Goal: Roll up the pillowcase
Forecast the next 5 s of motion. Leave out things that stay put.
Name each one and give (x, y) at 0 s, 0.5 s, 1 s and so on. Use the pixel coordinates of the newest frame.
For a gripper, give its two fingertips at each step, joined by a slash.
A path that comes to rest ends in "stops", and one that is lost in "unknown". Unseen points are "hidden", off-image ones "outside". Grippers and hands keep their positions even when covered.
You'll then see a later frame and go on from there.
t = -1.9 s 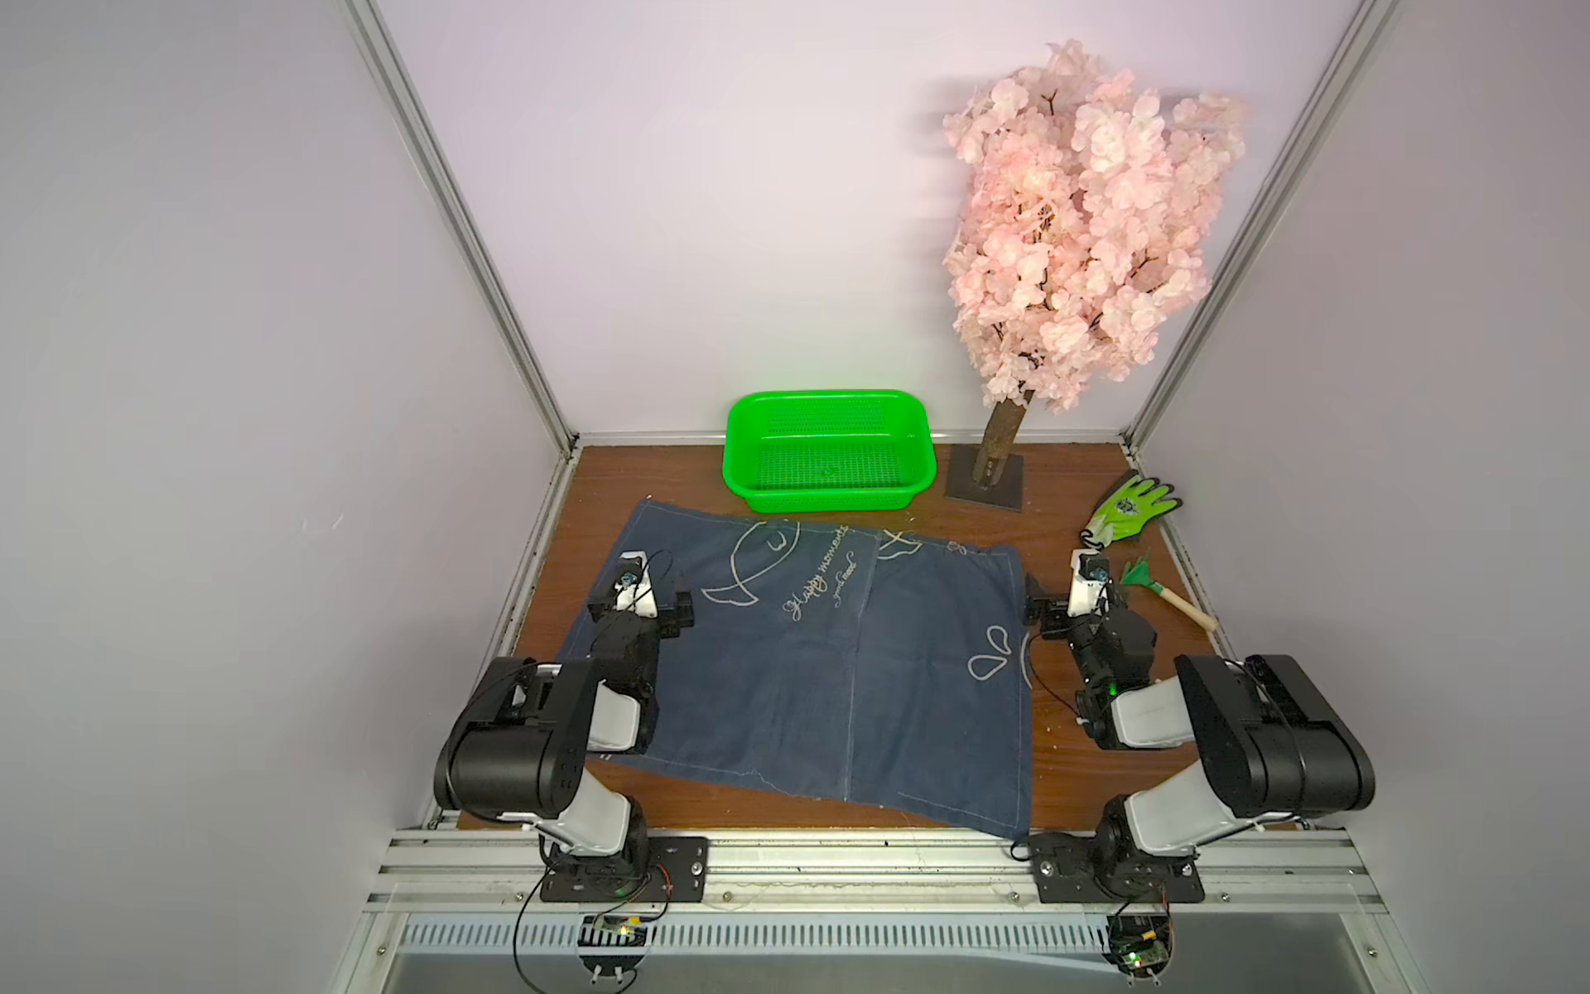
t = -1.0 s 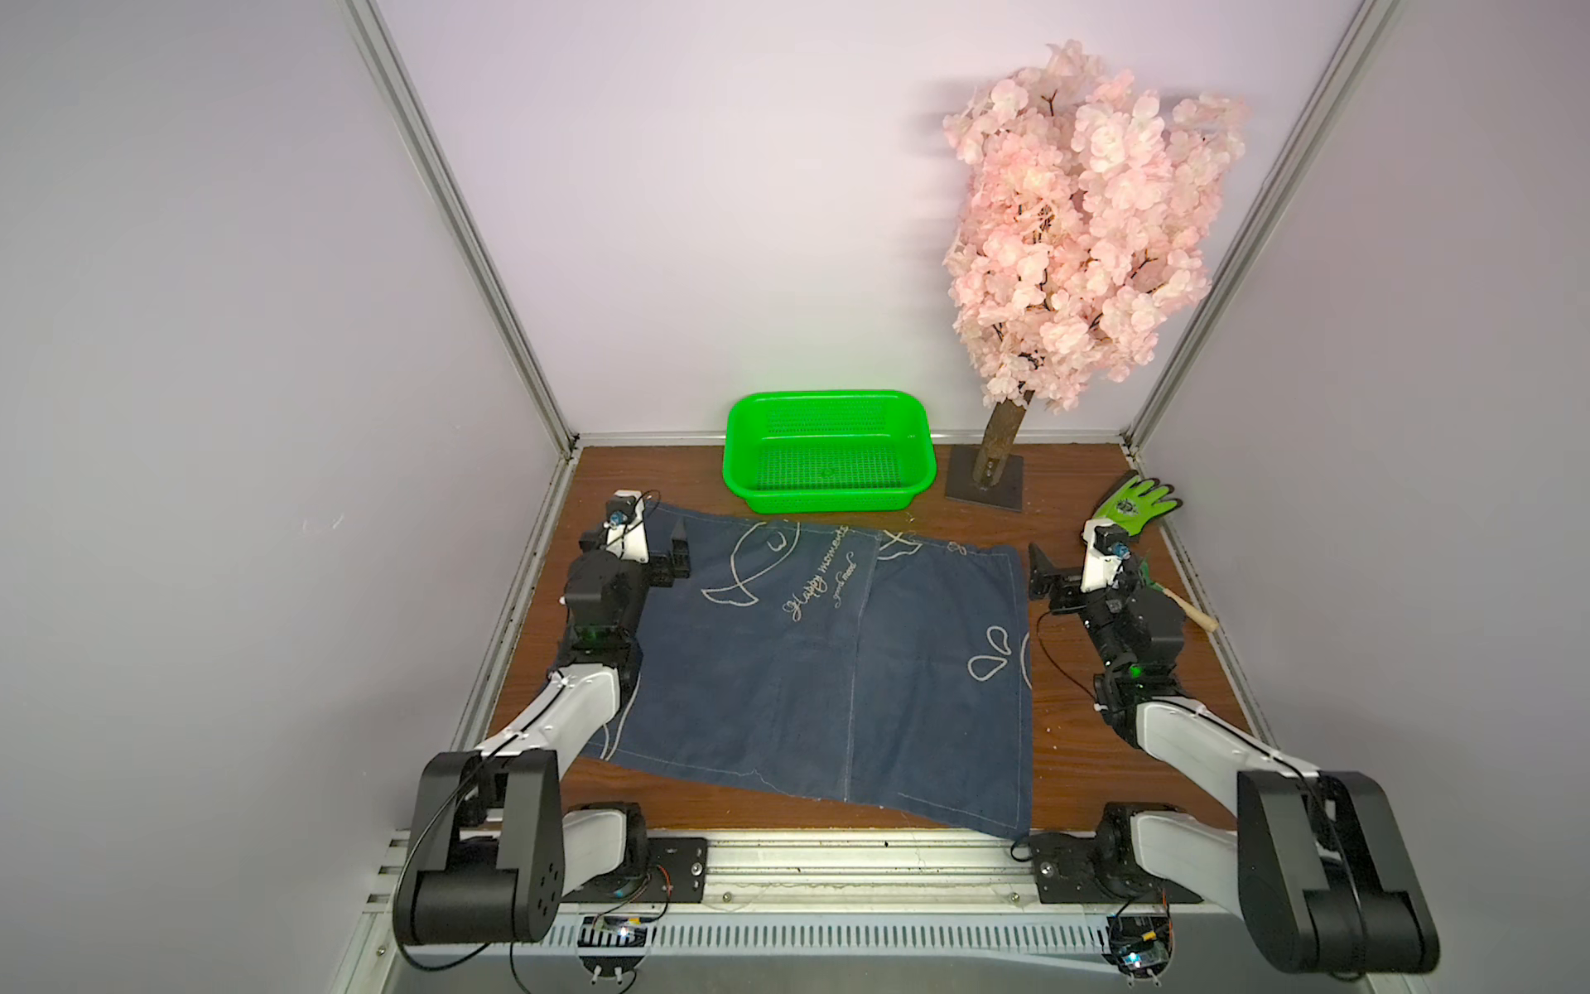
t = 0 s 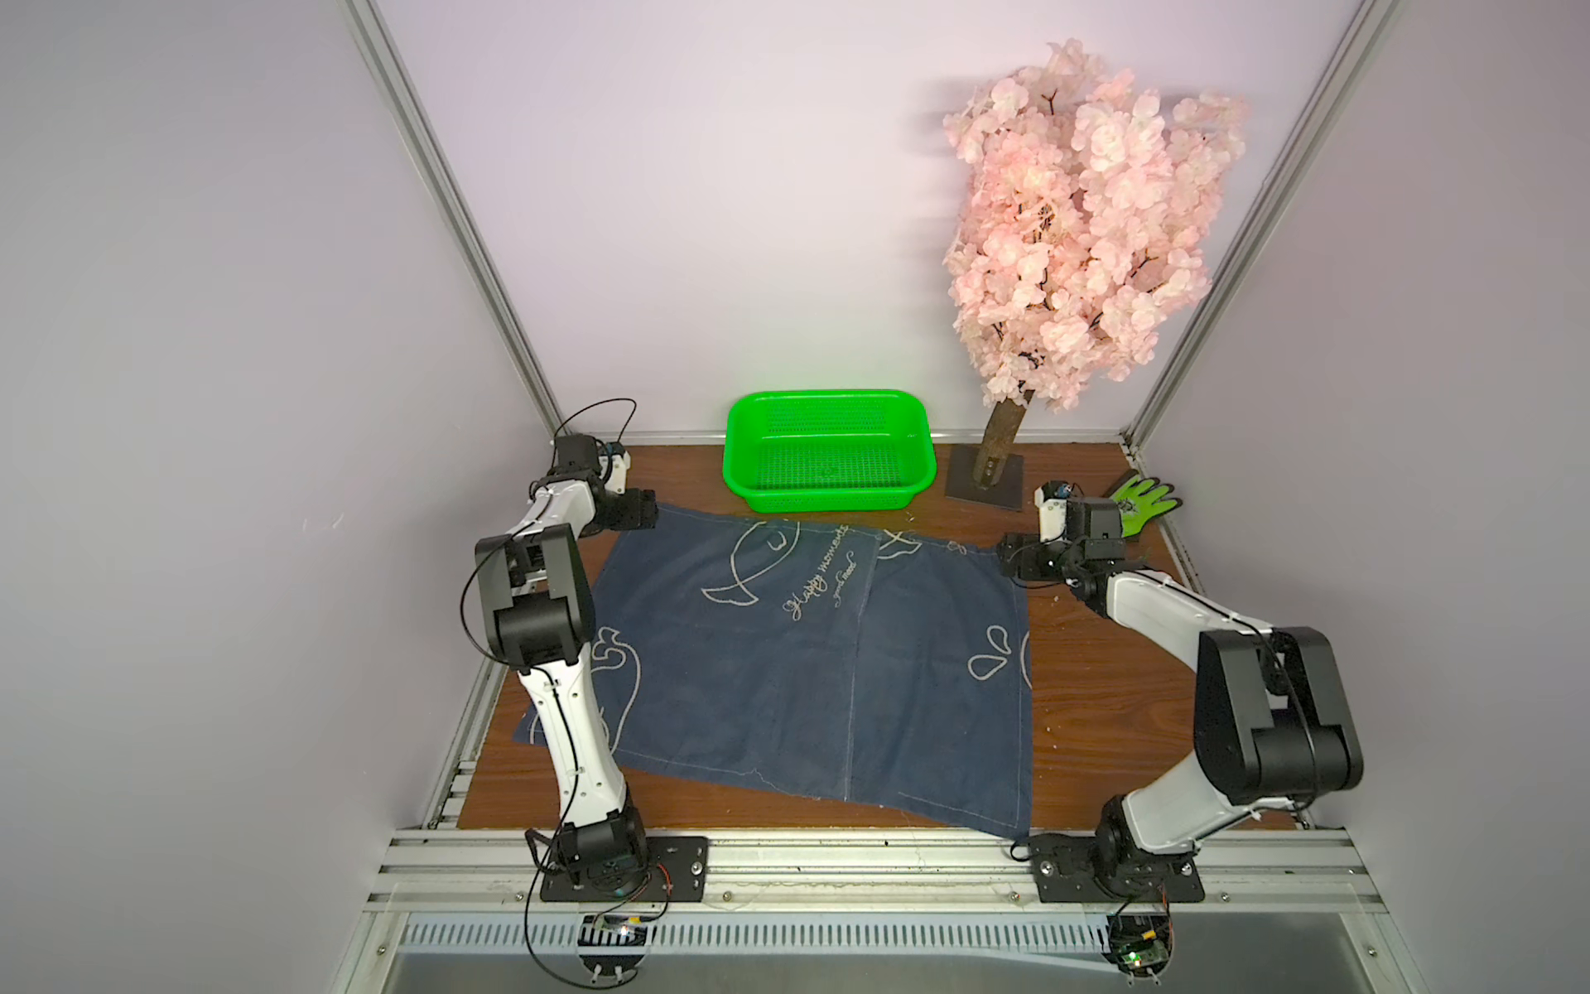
dark blue pillowcase: (805, 661) (805, 661) (805, 661) (805, 661) (805, 659) (805, 639) (805, 636) (807, 600) (813, 561) (816, 563) (815, 590)
robot's left gripper: (617, 516)/(659, 512) (638, 506)/(675, 507) (653, 501)/(671, 503) (662, 499)/(664, 500) (664, 497)/(667, 497) (659, 466)/(659, 466) (639, 484)/(639, 484) (629, 455)/(629, 455) (642, 418)/(642, 418) (645, 426)/(645, 426) (640, 488)/(640, 488)
robot's right gripper: (999, 545)/(1048, 548) (994, 547)/(1039, 550) (991, 557)/(1033, 560) (994, 551)/(1020, 553) (1000, 551)/(1002, 551) (1009, 526)/(1010, 526) (1018, 515)/(1018, 515) (1029, 486)/(1030, 486) (1041, 438)/(1041, 438) (1041, 458)/(1041, 458) (1047, 535)/(1048, 535)

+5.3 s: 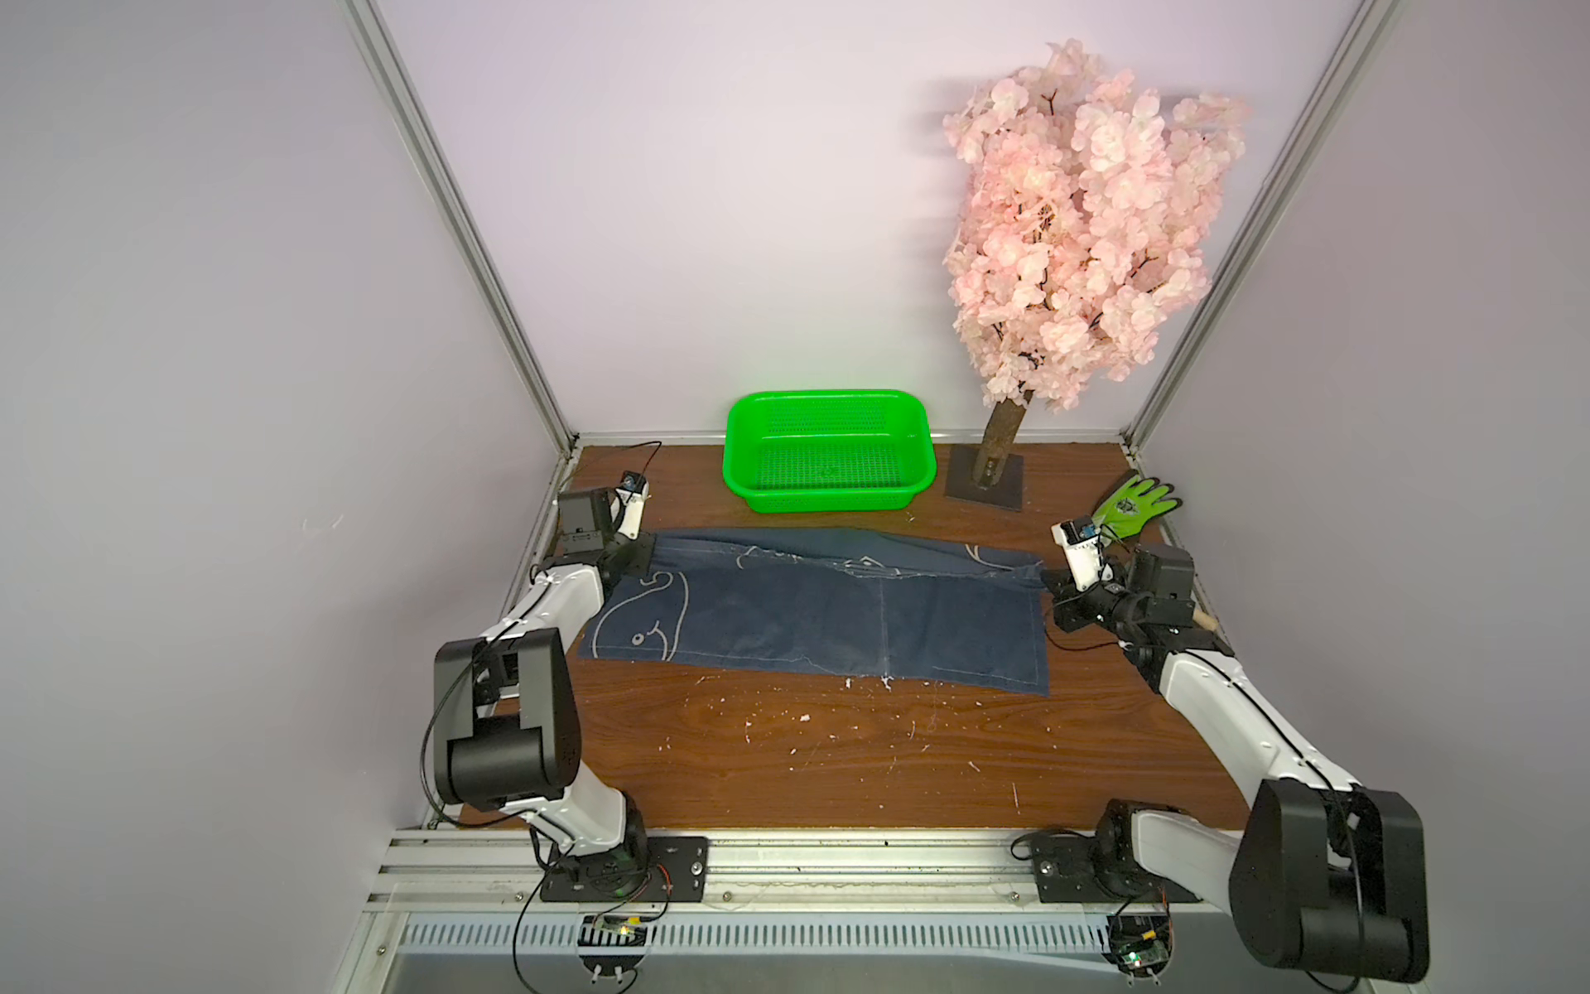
robot's left gripper: (634, 536)/(635, 536) (625, 583)/(625, 583) (617, 605)/(617, 605) (605, 610)/(605, 610) (609, 640)/(611, 641) (596, 649)/(614, 661) (547, 630)/(587, 655) (540, 599)/(594, 611) (558, 637)/(600, 625) (579, 652)/(612, 640) (587, 650)/(616, 638)
robot's right gripper: (1046, 572)/(1046, 572) (1046, 622)/(1047, 621) (1050, 639)/(1050, 639) (1048, 641)/(1048, 641) (1041, 670)/(1041, 669) (1043, 688)/(1057, 667) (1060, 686)/(1087, 645) (1030, 637)/(1067, 600) (990, 650)/(1028, 621) (1019, 671)/(1054, 645) (1039, 688)/(1069, 657)

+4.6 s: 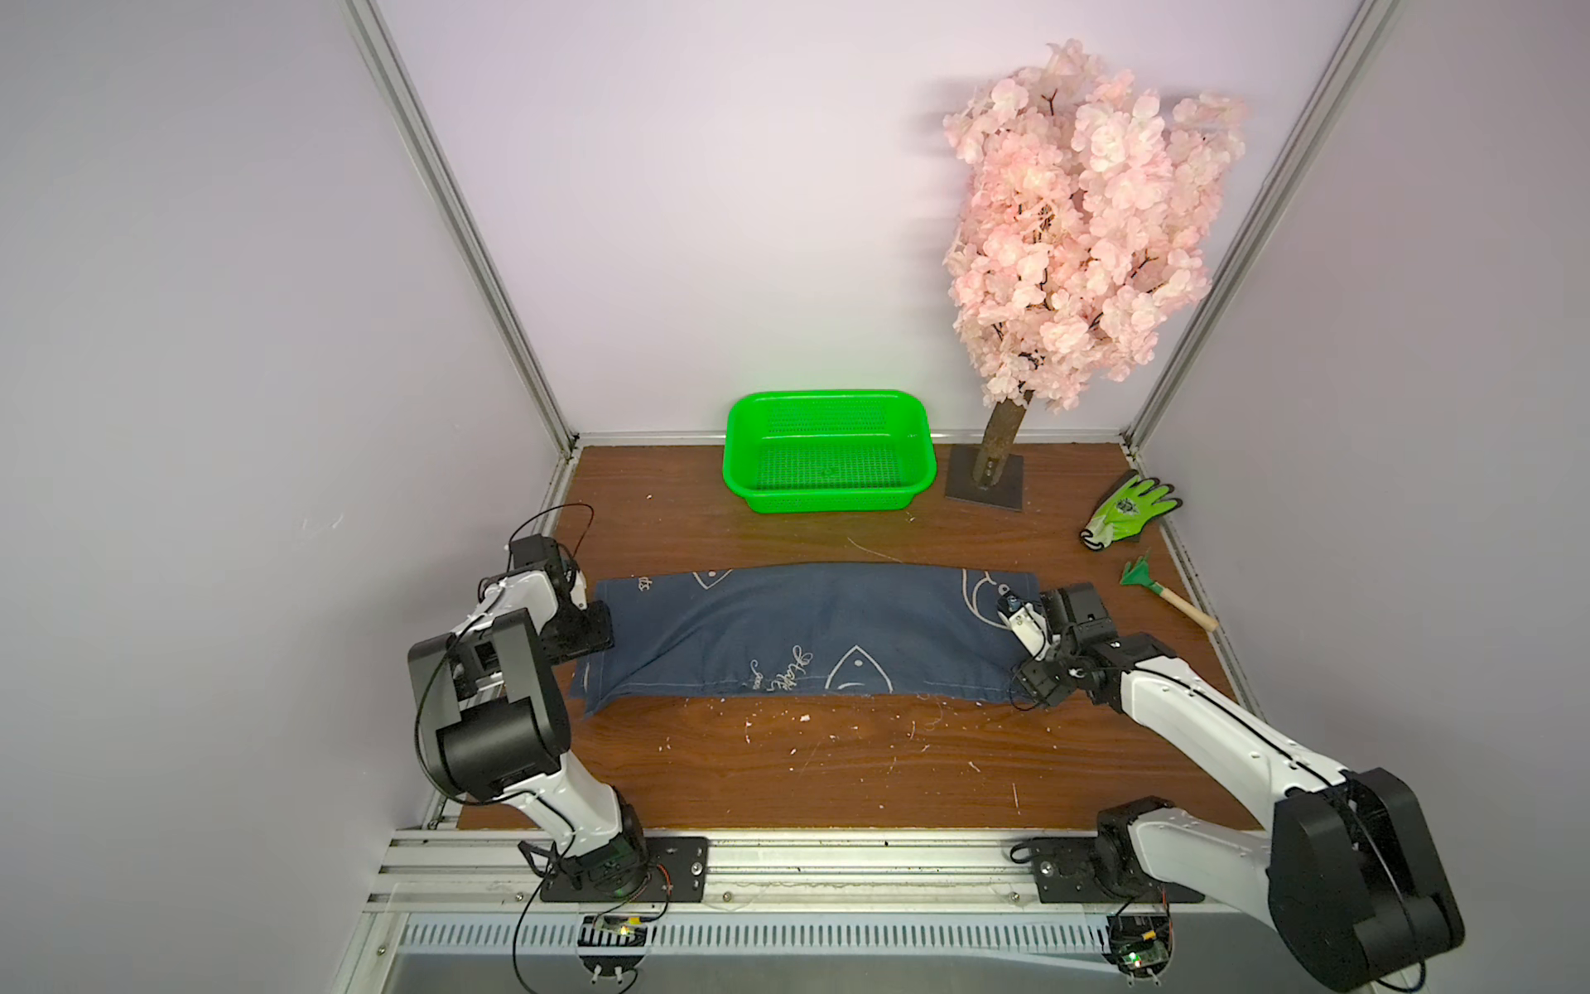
robot's left gripper: (581, 652)/(612, 641) (588, 649)/(618, 638) (593, 646)/(618, 636) (601, 637)/(604, 636) (586, 608)/(586, 608) (590, 608)/(590, 608) (588, 616)/(589, 616) (578, 616)/(594, 611) (562, 583)/(607, 575) (686, 610)/(725, 613) (701, 633)/(739, 638)
robot's right gripper: (1025, 673)/(1059, 646) (1040, 690)/(1069, 658) (1045, 700)/(1073, 664) (1045, 700)/(1073, 664) (1044, 700)/(1071, 663) (1044, 700)/(1071, 663) (1036, 683)/(1070, 649) (1000, 598)/(1038, 595) (1029, 669)/(1060, 680) (1026, 694)/(1050, 704) (1039, 700)/(1043, 701)

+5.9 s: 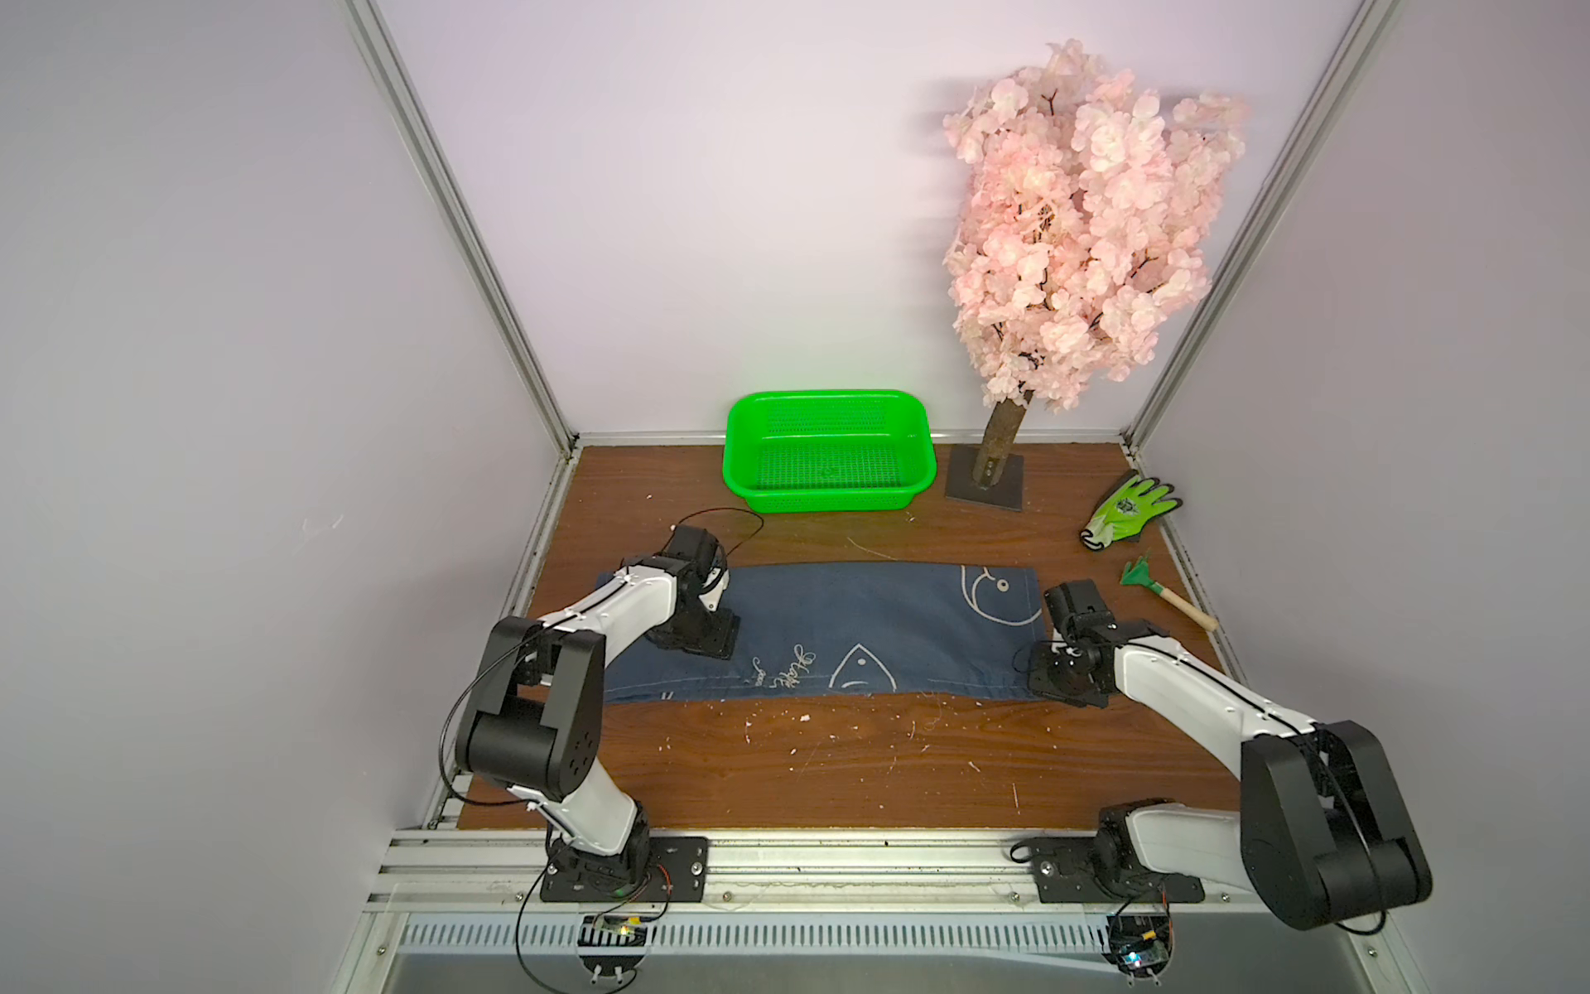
dark blue pillowcase: (815, 631) (816, 631) (817, 631) (822, 628) (852, 619) (887, 601) stops
robot's left gripper: (696, 644)/(735, 648) (696, 641)/(735, 645) (702, 647)/(740, 650) (704, 653)/(742, 657) (709, 627)/(748, 632) (724, 659)/(762, 667) (689, 624)/(731, 621) (650, 624)/(690, 610) (659, 629)/(686, 619) (670, 617)/(680, 614) (672, 616)/(678, 614)
robot's right gripper: (1045, 683)/(1055, 686) (1046, 657)/(1072, 664) (1007, 609)/(1036, 615) (1006, 633)/(1034, 640) (1032, 591)/(1062, 597) (1049, 544)/(1081, 549) (1019, 534)/(1067, 534) (845, 594)/(893, 568) (697, 712)/(739, 665) (669, 744)/(708, 702) (674, 732)/(702, 706)

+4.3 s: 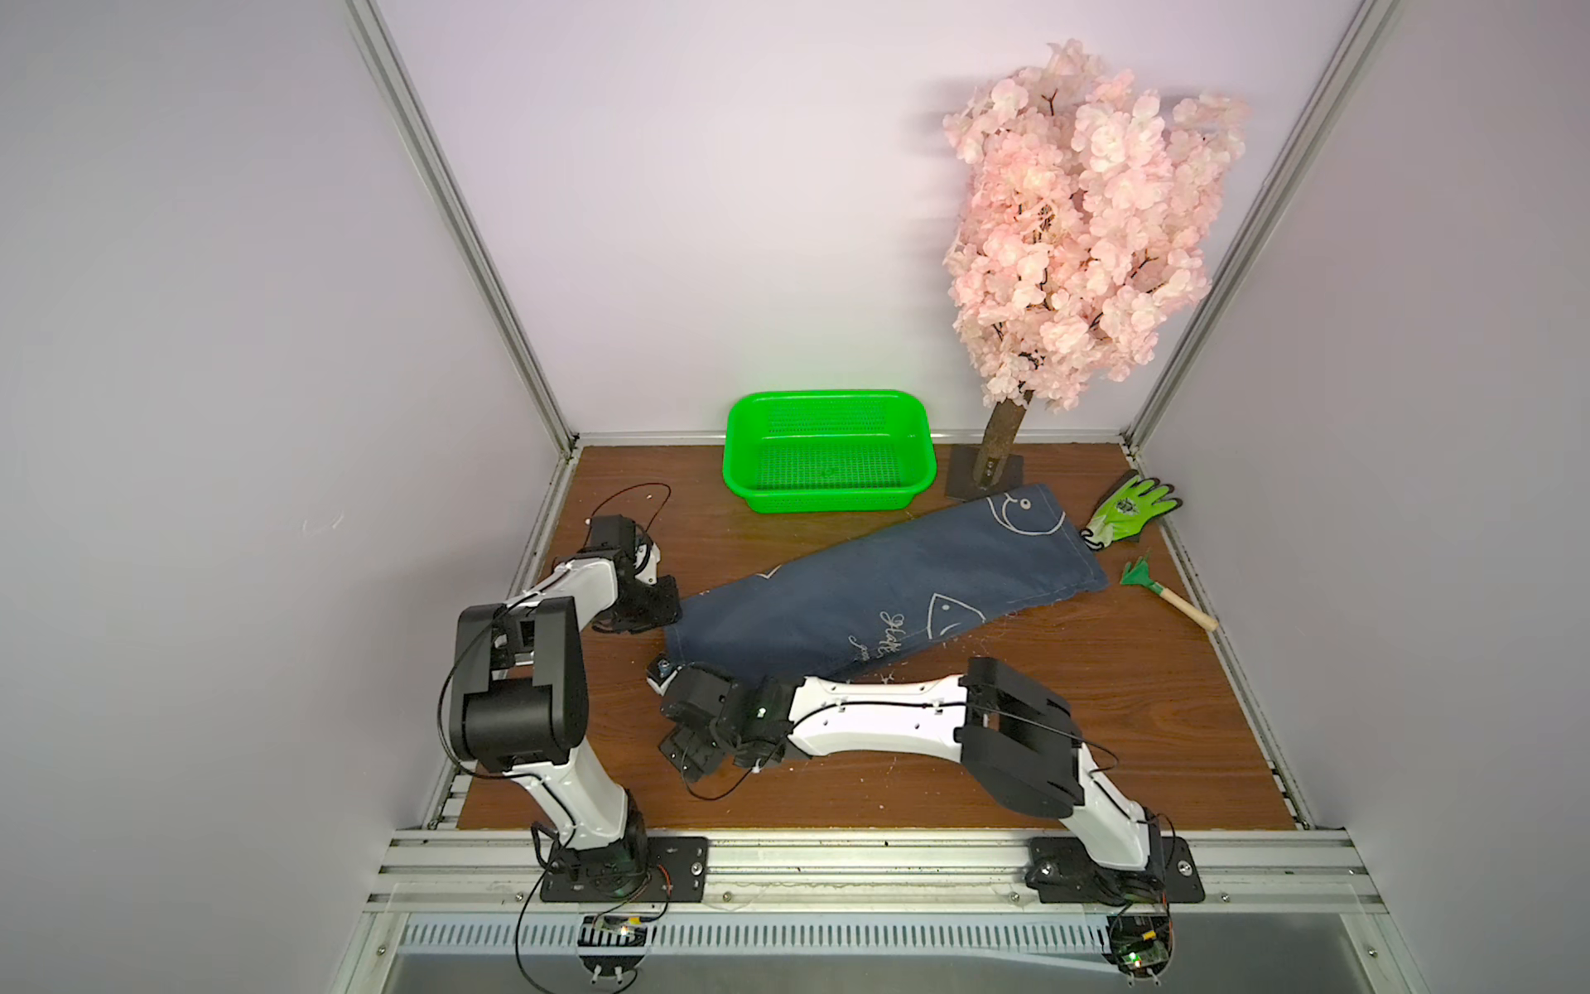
robot's left gripper: (667, 618)/(682, 613) (672, 616)/(680, 613) (677, 617)/(679, 616) (677, 620)/(677, 620) (688, 604)/(688, 604) (712, 586)/(713, 586) (719, 584)/(724, 583) (712, 554)/(738, 553) (698, 609)/(729, 603) (708, 632)/(737, 622) (722, 637)/(743, 627)
robot's right gripper: (670, 743)/(711, 697) (664, 735)/(698, 701) (690, 725)/(708, 709) (693, 716)/(694, 716) (709, 704)/(709, 703) (736, 686)/(736, 685) (754, 681)/(754, 681) (772, 688)/(774, 688) (773, 678)/(775, 678) (790, 692)/(791, 692) (793, 690)/(796, 690)

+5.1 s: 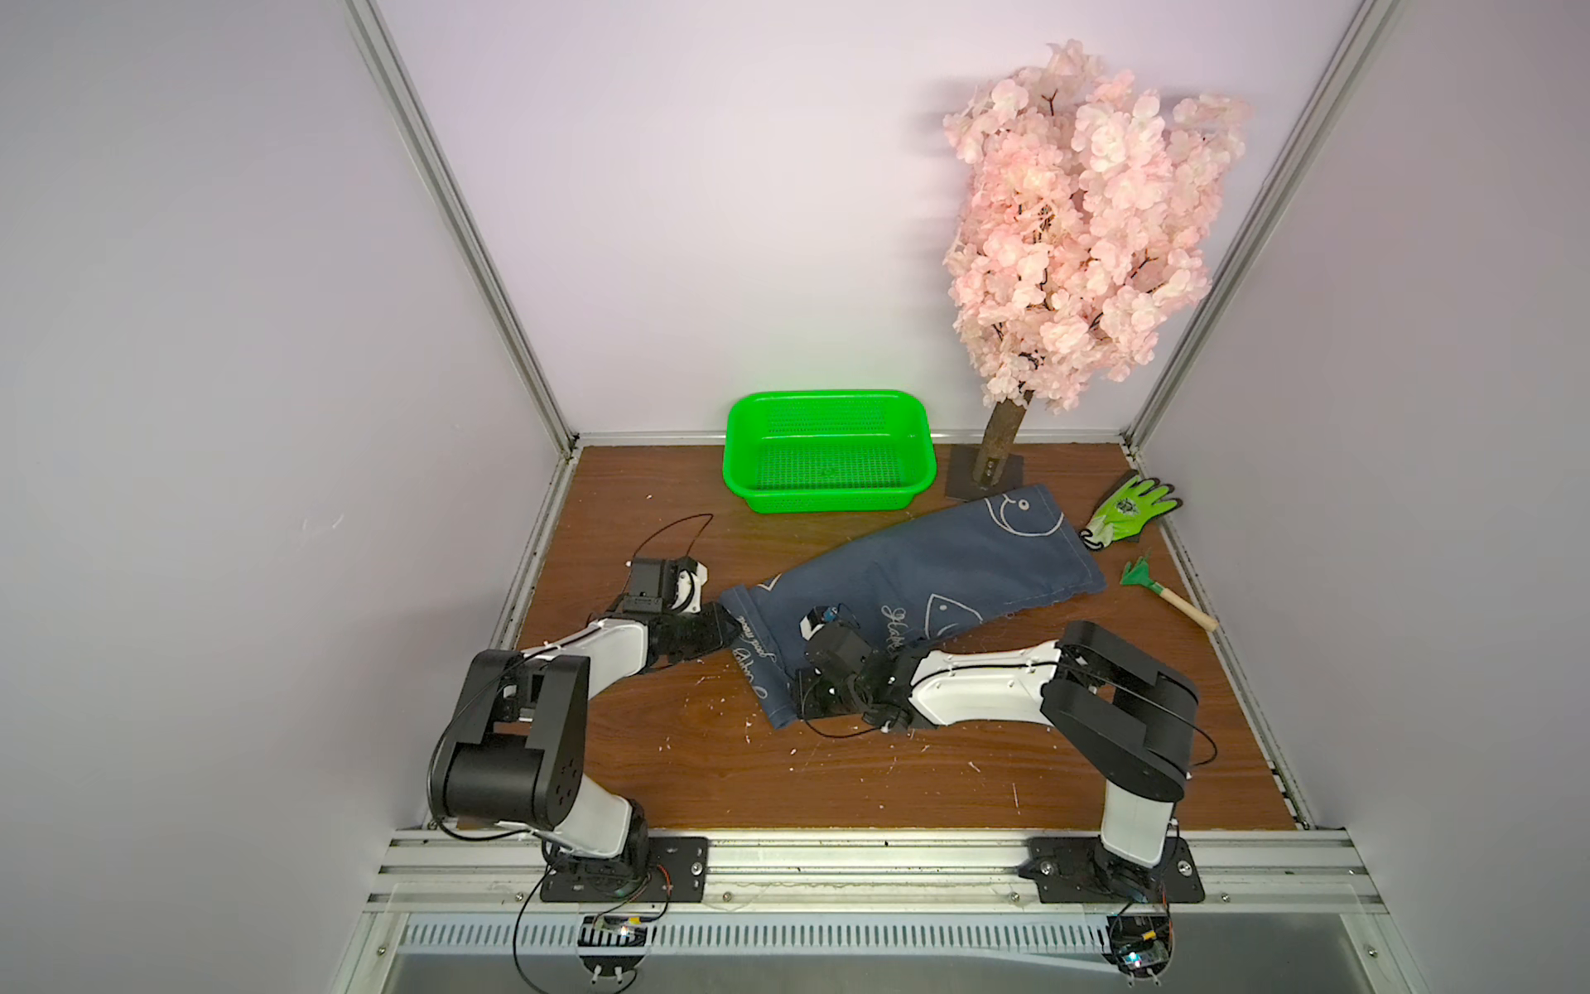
robot's left gripper: (726, 633)/(741, 627) (736, 622)/(737, 622) (734, 611)/(734, 610) (734, 616)/(734, 616) (729, 618)/(731, 618) (719, 600)/(739, 596) (702, 567)/(738, 563) (703, 626)/(740, 620) (723, 627)/(757, 619) (740, 600)/(772, 594) (748, 596)/(779, 591)
robot's right gripper: (793, 690)/(798, 690) (789, 677)/(815, 671) (710, 695)/(745, 659) (740, 699)/(762, 672) (759, 691)/(760, 691) (769, 690)/(770, 690) (784, 682)/(784, 682) (804, 682)/(804, 682) (816, 674)/(817, 674) (827, 670)/(832, 673) (838, 657)/(855, 661)

